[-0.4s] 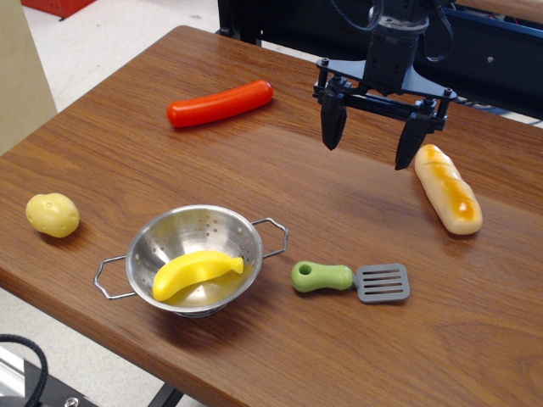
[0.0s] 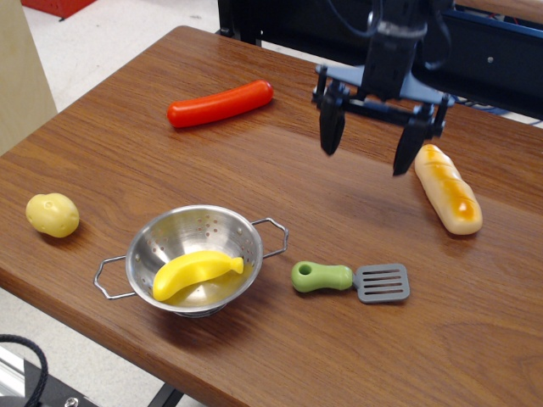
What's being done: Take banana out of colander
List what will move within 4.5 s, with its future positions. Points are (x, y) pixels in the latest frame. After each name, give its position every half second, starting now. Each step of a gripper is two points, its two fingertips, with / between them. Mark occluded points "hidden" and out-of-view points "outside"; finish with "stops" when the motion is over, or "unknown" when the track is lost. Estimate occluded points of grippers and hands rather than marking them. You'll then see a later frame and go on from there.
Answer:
yellow toy banana: (195, 272) (195, 272) (195, 272) (195, 272) (196, 271) (197, 270) (209, 232) (232, 185) (253, 169) (270, 155)
black robot gripper: (329, 155)/(395, 176) (278, 181)/(336, 212) (227, 207)/(277, 249) (176, 232)/(218, 285) (174, 246)/(207, 290) (183, 257)/(208, 286) (197, 229)/(222, 247) (218, 184)/(247, 199) (238, 169)/(267, 181) (253, 155)/(282, 164)

